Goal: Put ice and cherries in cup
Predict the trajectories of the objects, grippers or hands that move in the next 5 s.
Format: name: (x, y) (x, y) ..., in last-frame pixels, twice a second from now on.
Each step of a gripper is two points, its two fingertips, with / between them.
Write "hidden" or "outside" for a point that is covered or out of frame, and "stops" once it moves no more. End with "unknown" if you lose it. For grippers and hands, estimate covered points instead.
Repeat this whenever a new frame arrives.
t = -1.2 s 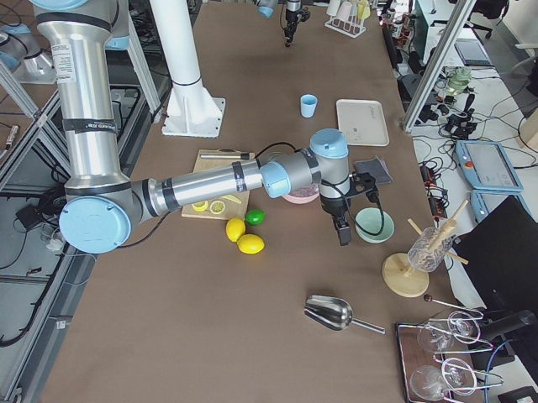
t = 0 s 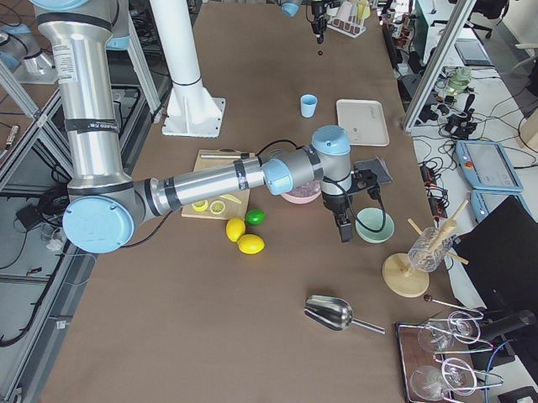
dark cherry: (320, 53) (329, 59) (325, 72) (319, 86) (314, 98) (311, 100) stops
robot's left gripper: (319, 41)/(317, 42) (330, 45)/(328, 46) (323, 67)/(320, 67) (315, 83)/(312, 84) (314, 85)/(311, 86) (312, 85)/(309, 86) (311, 85)/(304, 88) (321, 72)/(312, 76) (333, 45)/(327, 48) (338, 18)/(334, 23) (337, 1)/(335, 9)

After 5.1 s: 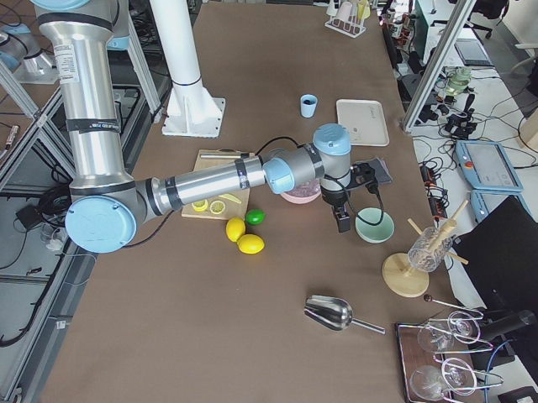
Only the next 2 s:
robot's left gripper: outside/(335, 8) outside/(332, 5) outside/(328, 6) outside/(328, 4) outside/(324, 2)
robot's right gripper: (334, 208)/(343, 231) (329, 217)/(338, 240) (327, 214)/(337, 237) (336, 214)/(345, 237) (343, 217)/(352, 241)

